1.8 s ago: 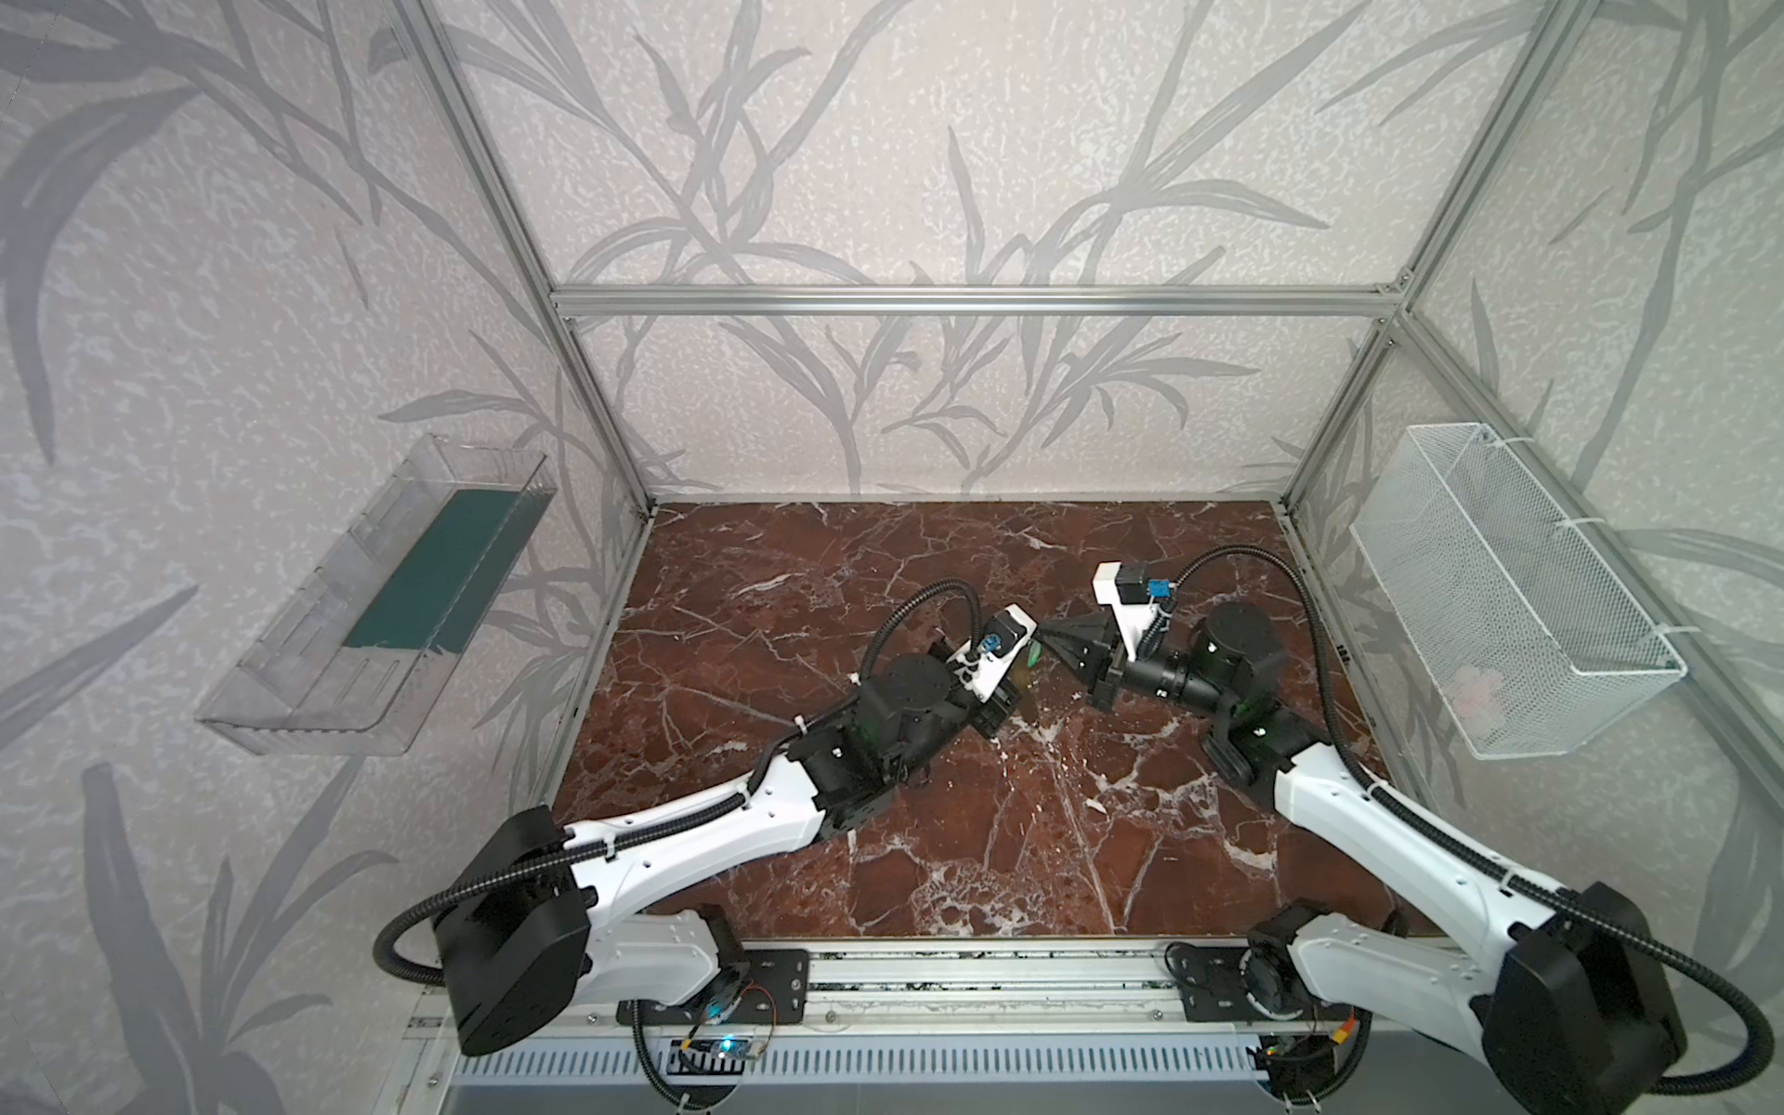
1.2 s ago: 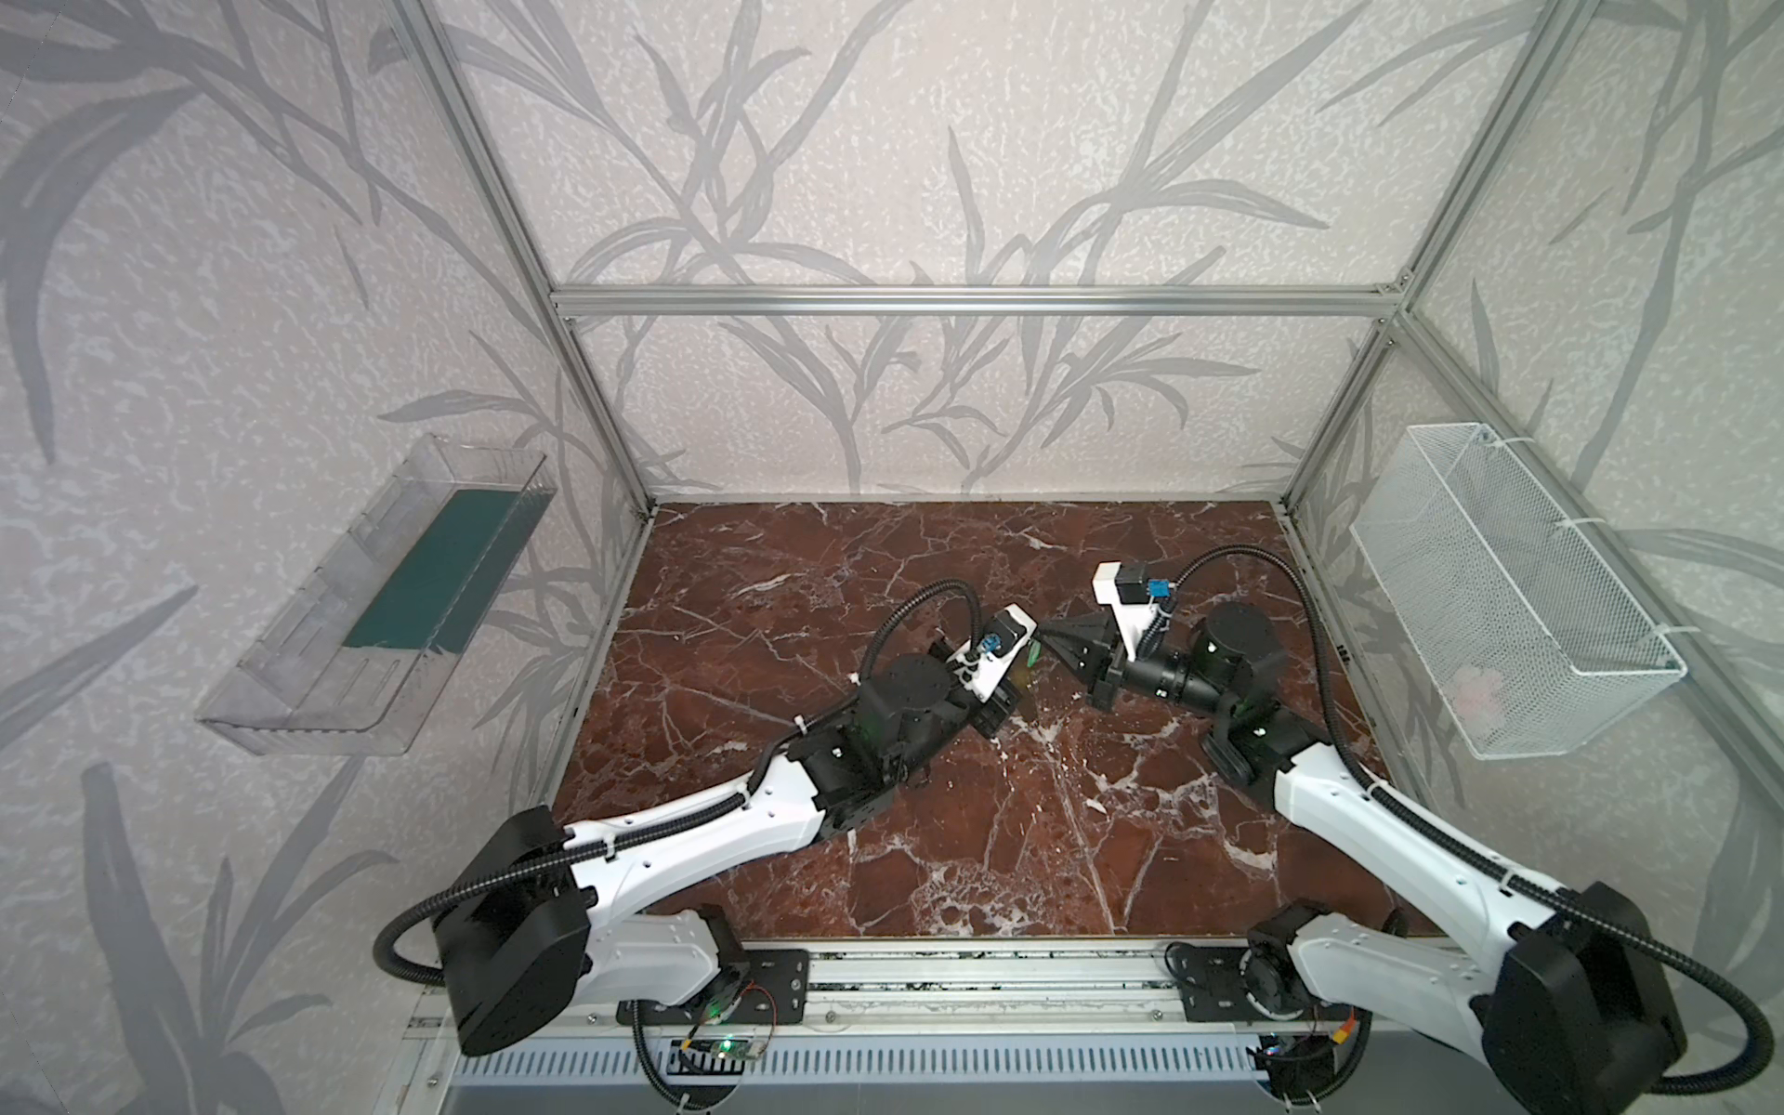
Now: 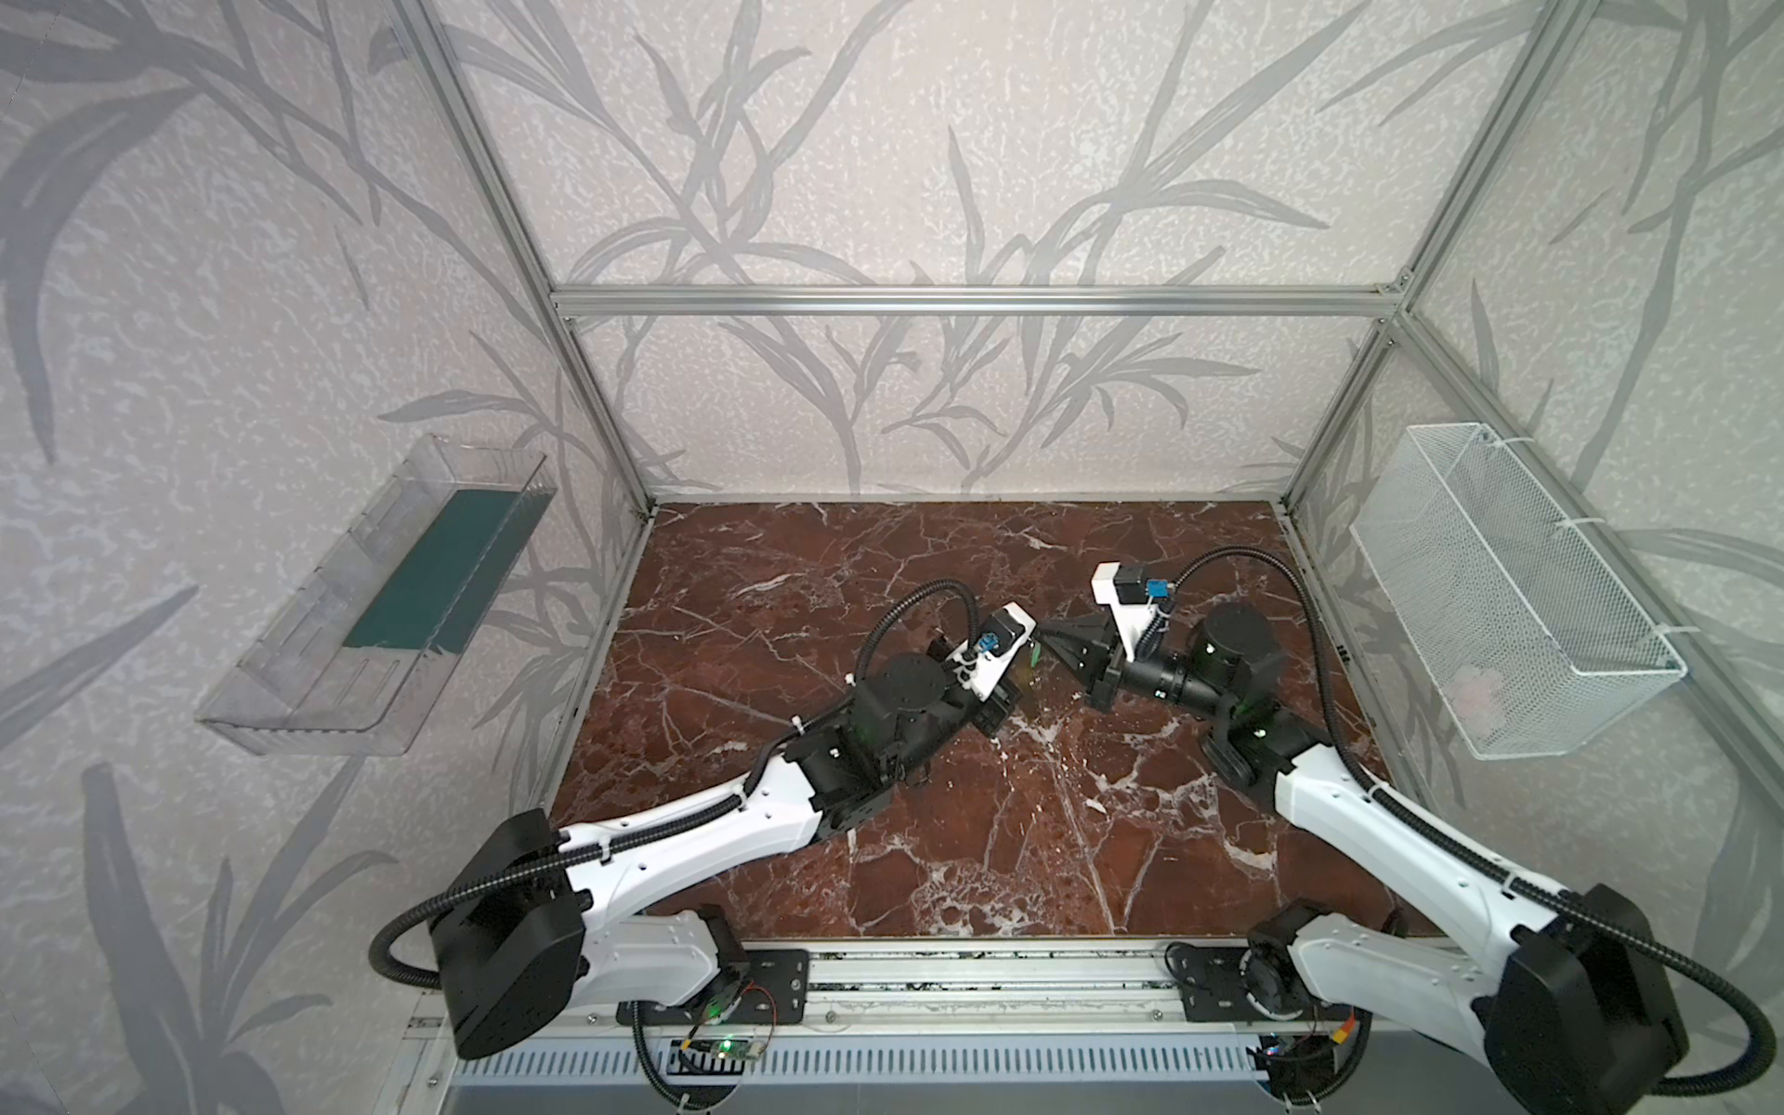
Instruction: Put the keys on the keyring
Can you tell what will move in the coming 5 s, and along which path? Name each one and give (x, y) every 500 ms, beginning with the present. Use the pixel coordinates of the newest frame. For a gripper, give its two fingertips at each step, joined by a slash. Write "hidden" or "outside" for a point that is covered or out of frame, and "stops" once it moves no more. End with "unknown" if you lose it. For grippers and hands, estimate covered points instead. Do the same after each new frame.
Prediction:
metal keyring: (1034, 633) (1034, 635) (1034, 637) (1032, 640) (1031, 641) (1030, 641) (1029, 641) (1022, 637) (1016, 634) (1007, 623) (1000, 608)
robot's left gripper: (1028, 637)/(1028, 637) (1027, 642)/(1027, 642) (1026, 644)/(1026, 644) (1022, 648)/(1022, 648) (1020, 656)/(1020, 656) (1018, 658)/(1018, 658) (1018, 659)/(1018, 660) (1015, 663)/(1015, 664) (1007, 644)/(1007, 644) (1005, 626)/(1005, 626) (990, 610)/(990, 610)

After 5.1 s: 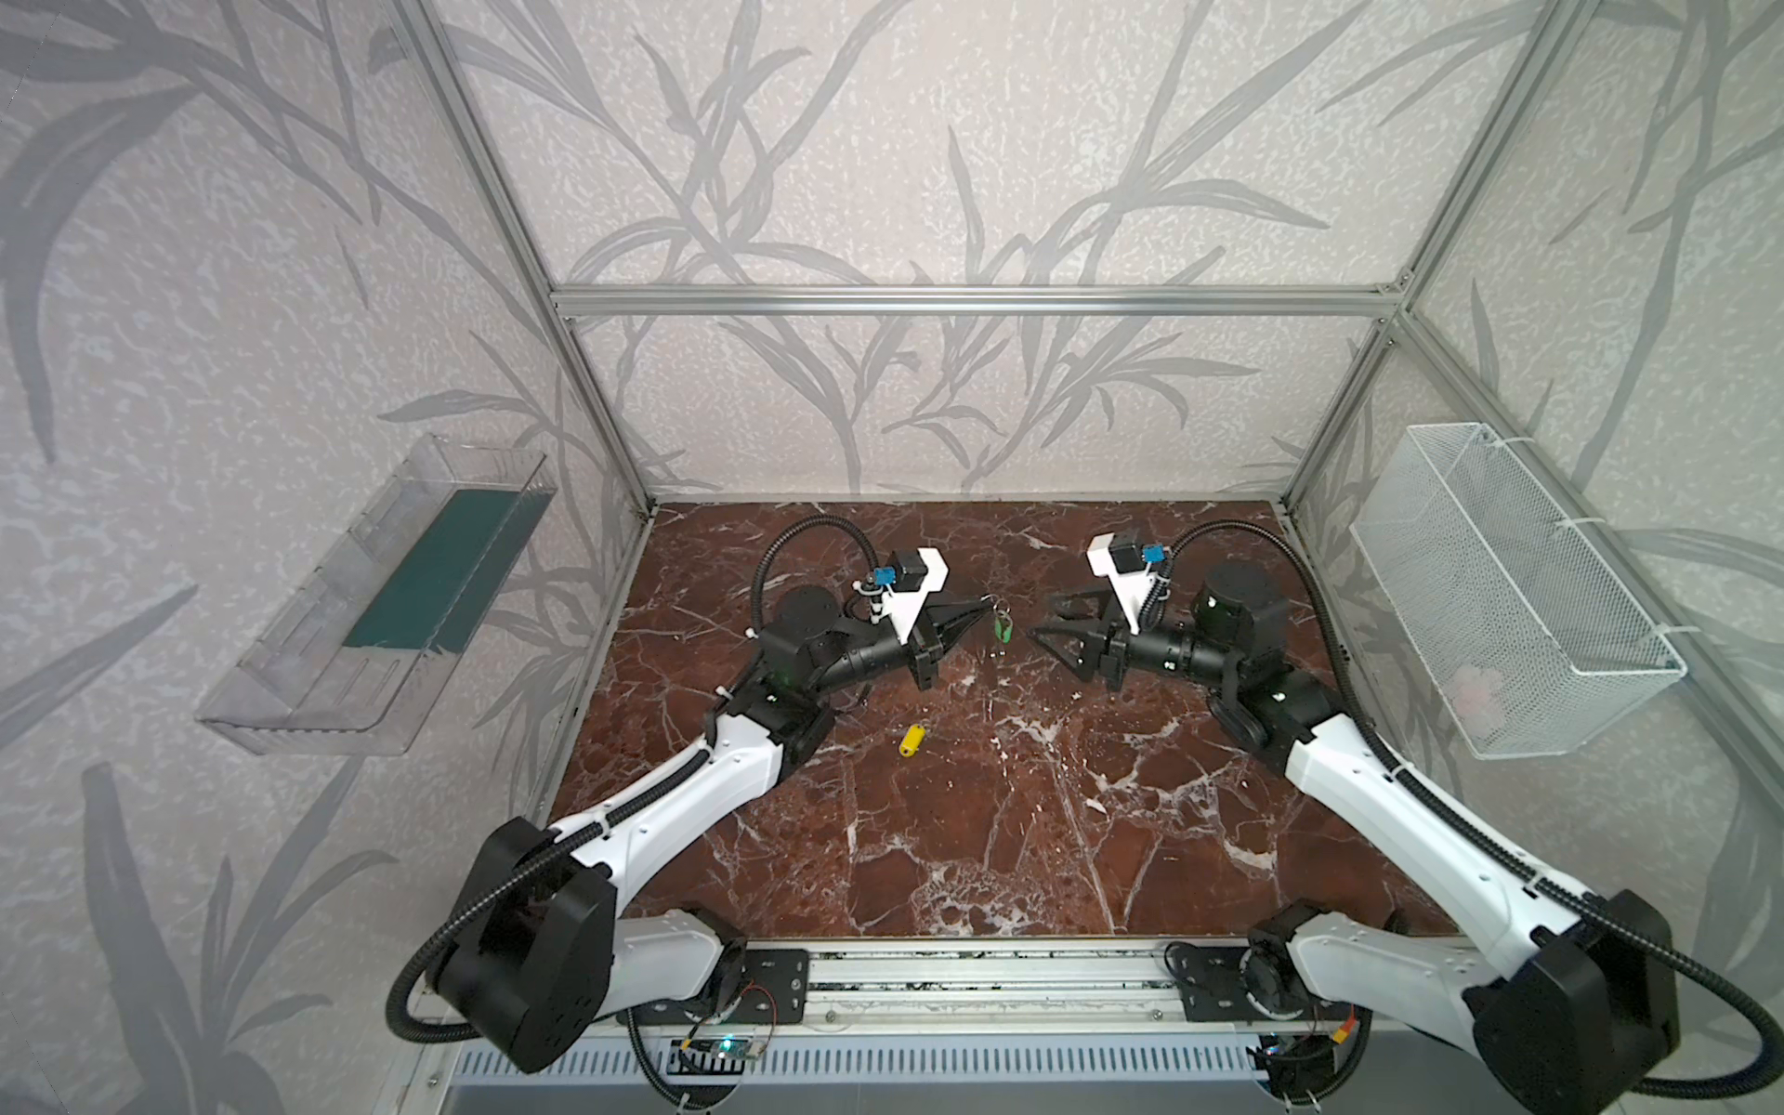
robot's right gripper: (1029, 628)/(1042, 602) (1018, 604)/(1023, 587) (1011, 600)/(1013, 592) (1009, 604)/(1009, 604) (1002, 606)/(1002, 606) (1000, 620)/(1001, 606) (1009, 607)/(1012, 591) (1008, 601)/(1009, 592) stops

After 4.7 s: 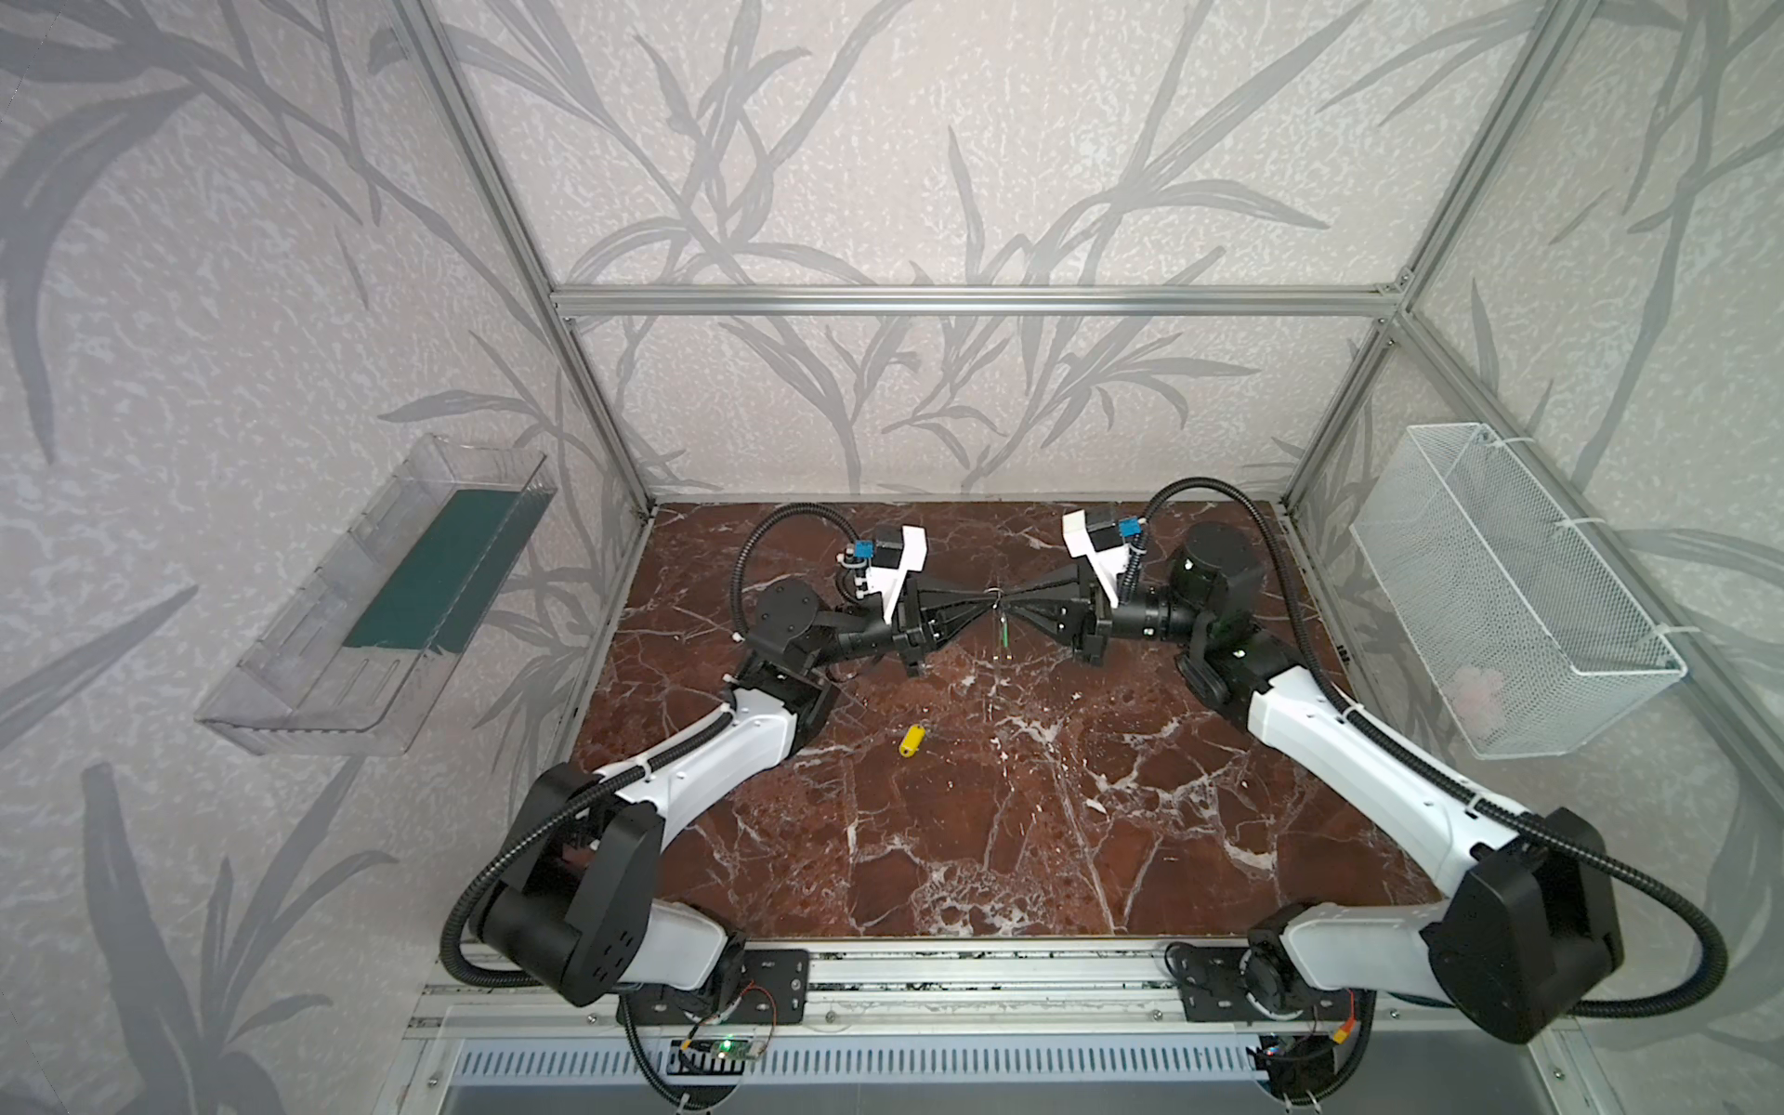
key with green tag: (1003, 627) (998, 624) (993, 633) (991, 646) (997, 663) (999, 666) (1000, 668) (1000, 666) (999, 652) (1003, 636) (1000, 636)
metal keyring: (1001, 599) (995, 594) (989, 606) (985, 621) (991, 638) (995, 641) (997, 643) (997, 641) (996, 627) (998, 611) (998, 607)
robot's left gripper: (995, 603)/(995, 603) (992, 601)/(992, 601) (978, 592)/(984, 606) (961, 612)/(966, 624) (975, 618)/(978, 630) (993, 633)/(996, 645) (996, 642)/(997, 646) (998, 641)/(998, 641) (993, 624)/(993, 624) (990, 599)/(990, 599) (987, 598)/(988, 598)
robot's right gripper: (1000, 604)/(1000, 600) (996, 600)/(996, 600) (990, 610)/(990, 610) (992, 622)/(992, 622) (997, 642)/(997, 642) (998, 647)/(998, 647) (998, 648)/(998, 648) (998, 646)/(998, 646) (995, 641)/(996, 629) stops

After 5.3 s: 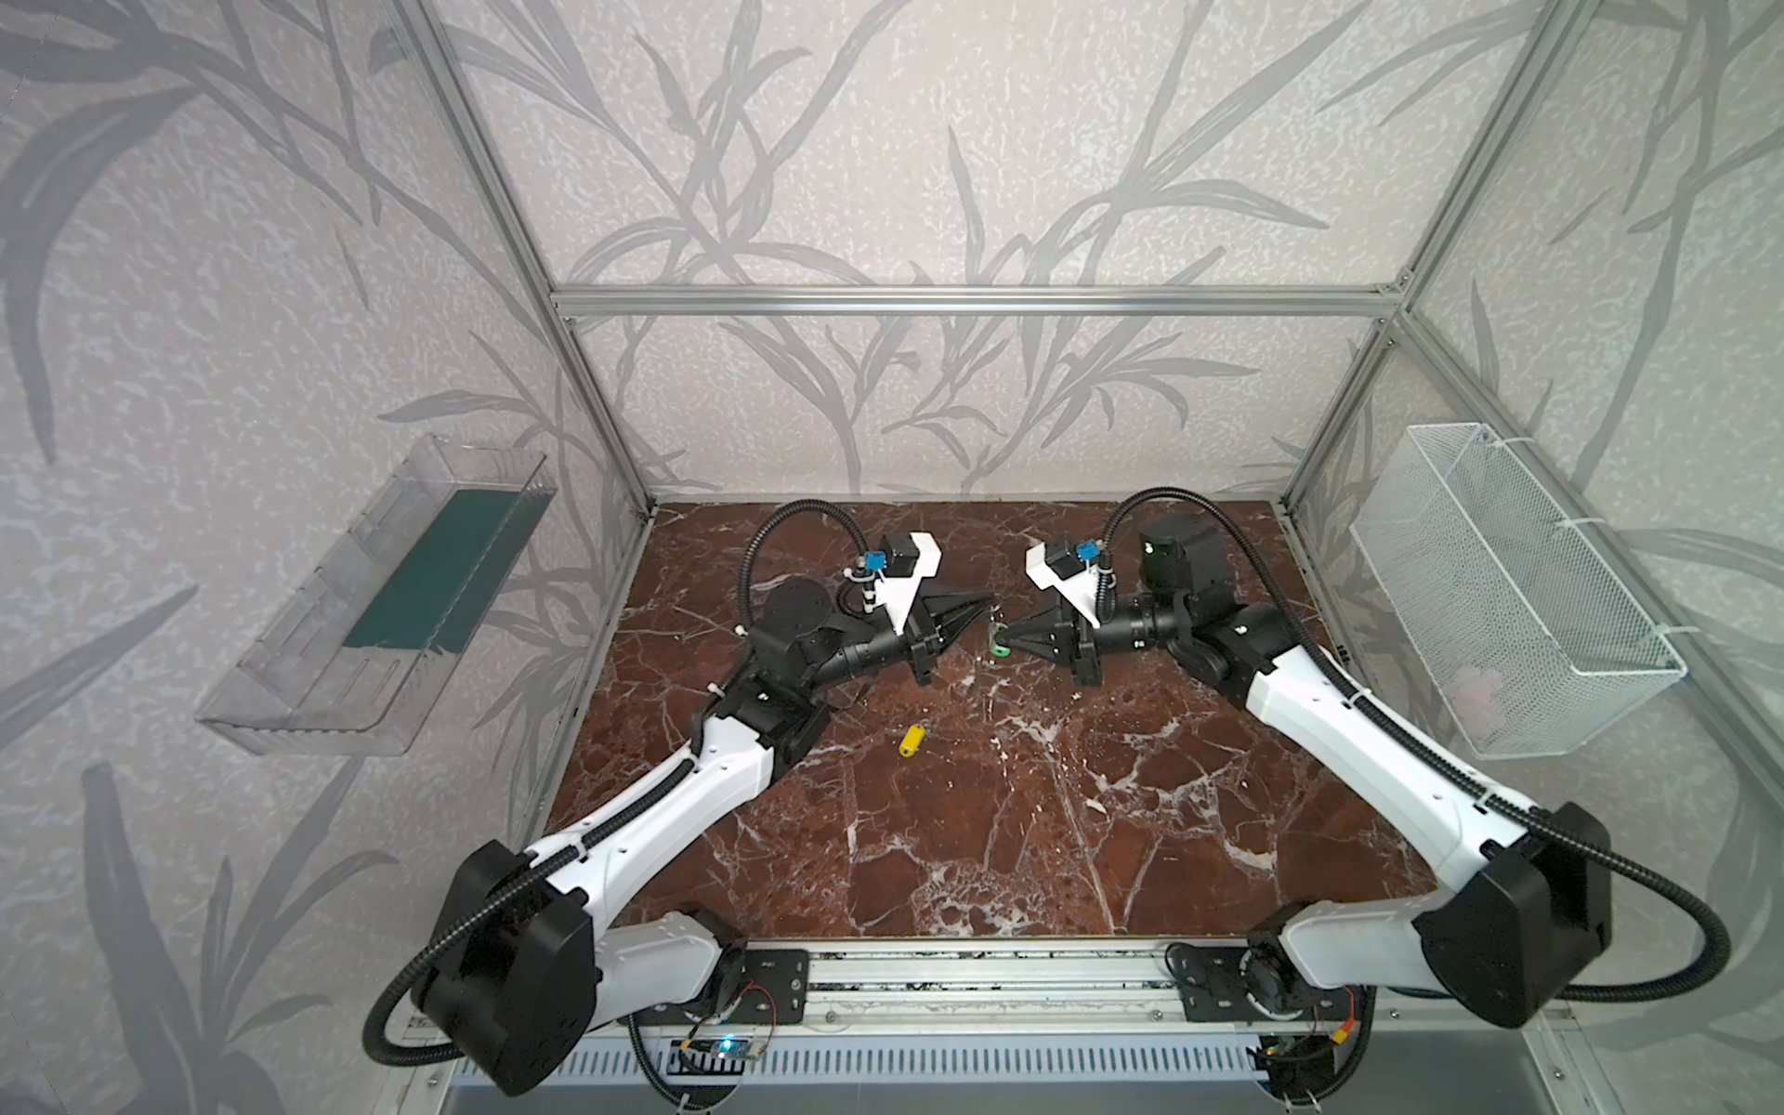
robot's left gripper: (988, 594)/(988, 594) (991, 594)/(991, 594) (991, 593)/(991, 593) (996, 604)/(996, 604) (998, 610)/(998, 610) (998, 609)/(999, 609) (996, 607)/(996, 607) (938, 572)/(947, 582) (949, 609)/(956, 618) (965, 601)/(973, 610) (978, 612)/(979, 614)
robot's right gripper: (995, 639)/(995, 639) (987, 644)/(987, 643) (1009, 650)/(1009, 632) (1017, 622)/(1017, 606) (1008, 614)/(1008, 605) (999, 621)/(999, 616) (996, 619)/(996, 619) (986, 611)/(986, 610) (982, 595)/(982, 595) (981, 615)/(981, 615) (982, 619)/(982, 619)

